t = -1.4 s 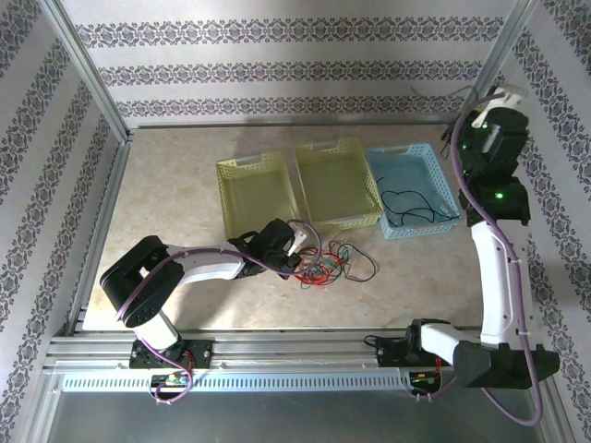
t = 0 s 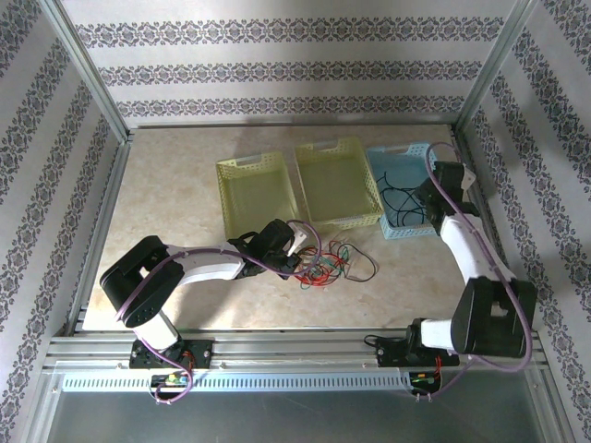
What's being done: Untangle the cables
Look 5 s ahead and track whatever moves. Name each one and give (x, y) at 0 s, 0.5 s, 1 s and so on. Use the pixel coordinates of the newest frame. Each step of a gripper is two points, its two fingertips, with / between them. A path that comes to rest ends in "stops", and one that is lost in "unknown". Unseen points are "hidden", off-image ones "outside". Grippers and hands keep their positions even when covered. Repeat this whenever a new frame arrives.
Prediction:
black cable: (353, 261) (353, 261) (353, 261) (353, 261) (361, 241) (388, 205) (430, 165) (406, 186) (405, 196) stops
robot's right gripper: (428, 189)/(441, 200) (395, 222)/(409, 232) (367, 276)/(383, 282) (366, 274)/(369, 274) (383, 251)/(383, 251) (427, 193)/(427, 193) (467, 157)/(467, 157) (433, 180)/(436, 181) (422, 185)/(439, 194) (351, 247)/(365, 249) (343, 258)/(350, 259)

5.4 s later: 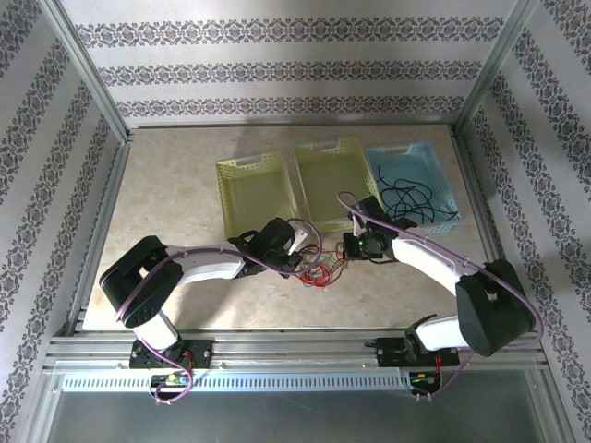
green cable: (336, 258) (345, 252) (351, 240) (354, 233) (356, 227) (358, 228) (361, 230) (363, 233) (358, 236) (353, 238) (352, 237)
green cable: (324, 266) (326, 264) (330, 260) (335, 259) (339, 258) (337, 258) (334, 259) stops
red cable: (320, 266) (320, 265) (324, 262) (329, 260) (335, 259) (333, 260) (329, 262) (326, 263) stops
robot's left gripper: (296, 258)/(296, 258) (296, 259)/(296, 259) (296, 258)/(296, 258) (296, 257)/(302, 262) (295, 261)/(303, 268) (324, 242)/(329, 249) (323, 246)/(323, 246) (303, 253)/(303, 253) (296, 258)/(296, 258) (294, 262)/(294, 262) (294, 263)/(294, 263)
robot's right gripper: (348, 251)/(348, 251) (391, 232)/(391, 232) (415, 198)/(415, 198) (417, 176)/(417, 176) (414, 171)/(414, 171) (405, 172)/(405, 172) (420, 176)/(420, 176) (446, 192)/(446, 192) (411, 259)/(411, 259) (374, 243)/(390, 247) (328, 236)/(343, 237)

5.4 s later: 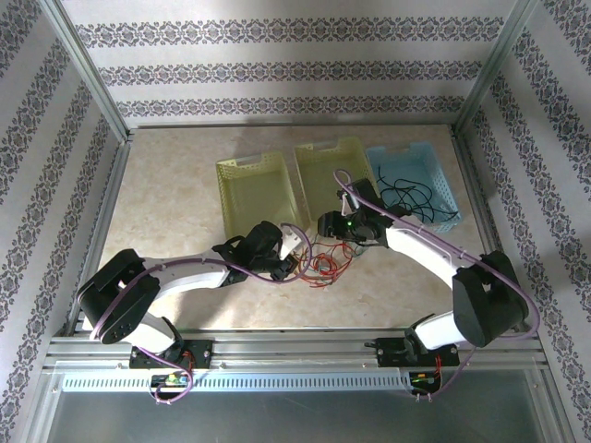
green cable: (352, 237) (353, 235) (365, 217) (375, 215) (385, 218) (395, 221) (398, 220) (413, 216) (391, 216) (373, 212) (380, 207)
green cable: (330, 260) (330, 260) (330, 259) (332, 259) (335, 259) (337, 259) (335, 259) (357, 259) (358, 264) (354, 268) (354, 268)
robot's left gripper: (296, 261)/(296, 261) (298, 261)/(299, 261) (285, 245)/(301, 258) (303, 234)/(314, 242) (322, 247)/(324, 248) (301, 246)/(301, 246) (277, 244)/(277, 244) (274, 247)/(274, 247) (287, 245)/(287, 245) (286, 244)/(286, 244) (311, 244)/(322, 260)
robot's right gripper: (321, 228)/(336, 231) (329, 228)/(329, 228) (337, 218)/(337, 218) (345, 224)/(345, 224) (353, 222)/(353, 222) (389, 220)/(389, 220) (401, 224)/(401, 224) (437, 222)/(437, 222) (386, 225)/(386, 225) (401, 200)/(401, 200) (370, 209)/(370, 209)

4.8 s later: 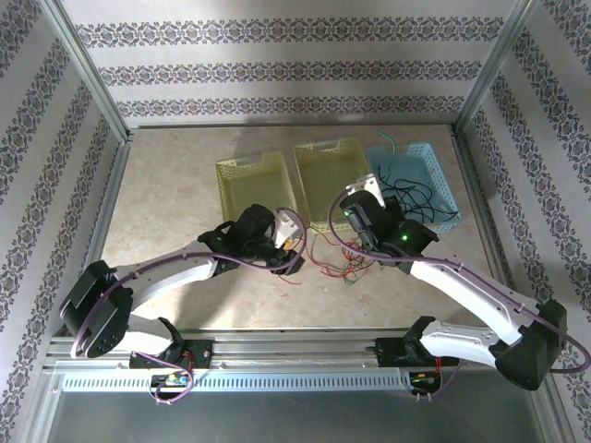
green cable: (377, 205) (385, 210) (400, 212) (416, 213) (410, 218) (390, 224) (375, 227) (366, 226) (365, 217) (363, 209) (362, 207)
green cable: (354, 267) (354, 270) (350, 275) (346, 280) stops
red cable: (327, 258) (336, 265) (329, 269) (321, 273) (314, 274) (310, 273) stops
robot's left gripper: (290, 246)/(302, 260) (340, 248)/(346, 258) (354, 246)/(354, 246) (319, 257)/(319, 257) (300, 266)/(304, 271) (328, 223)/(338, 235) (339, 191)/(342, 194) (344, 178)/(345, 178) (304, 165)/(321, 173) (246, 173)/(272, 176) (257, 182)/(283, 188)
robot's right gripper: (380, 202)/(380, 202) (371, 213)/(371, 213) (378, 215)/(378, 215) (425, 214)/(426, 214) (436, 208)/(436, 208) (386, 195)/(386, 195) (357, 211)/(357, 211) (326, 234)/(326, 234) (342, 216)/(342, 216) (344, 192)/(344, 192) (346, 184)/(361, 186)

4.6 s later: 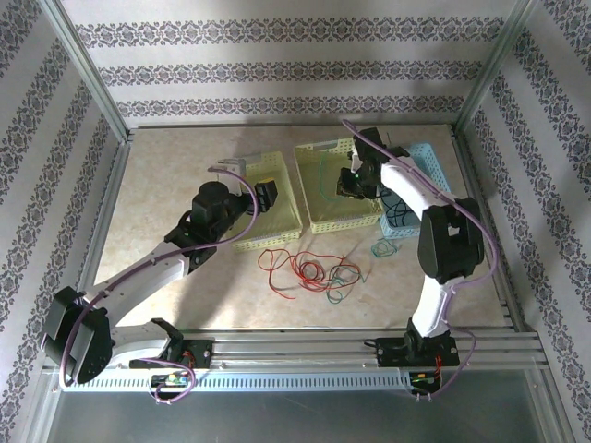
green cable: (363, 208) (362, 207) (360, 206) (359, 205) (354, 205) (349, 205) (344, 205) (341, 203) (339, 202) (339, 196) (339, 194)
robot's left gripper: (245, 177)/(271, 180) (266, 186)/(291, 193) (285, 201)/(309, 209) (285, 200)/(309, 207) (288, 200)/(312, 207) (319, 212)/(336, 222) (340, 213)/(346, 218) (345, 218)/(348, 220) (337, 212)/(337, 212) (333, 194)/(333, 194) (333, 192)/(333, 192)
robot's right gripper: (341, 193)/(344, 194) (354, 187)/(369, 189) (381, 254)/(395, 257) (378, 251)/(386, 253) (379, 244)/(379, 244) (364, 233)/(365, 233) (351, 232)/(351, 232) (351, 232)/(351, 232) (357, 226)/(366, 232) (353, 216)/(360, 224) (355, 202)/(357, 213)

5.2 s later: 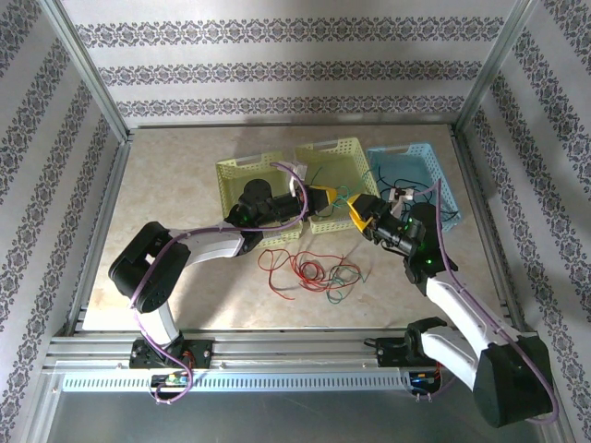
robot's left gripper: (334, 192)/(334, 192) (333, 191)/(333, 191) (322, 202)/(322, 202) (307, 202)/(308, 203) (324, 198)/(329, 204) (328, 201)/(328, 201) (305, 178)/(316, 182) (282, 175)/(301, 178) (280, 177)/(299, 180) stops
robot's right gripper: (349, 200)/(351, 211) (347, 197)/(347, 198) (373, 198)/(373, 198) (384, 195)/(384, 195) (355, 200)/(355, 200) (350, 202)/(350, 202) (354, 200)/(354, 200) (354, 168)/(363, 174) (357, 170)/(366, 177) (353, 172)/(362, 179) (345, 174)/(355, 180)

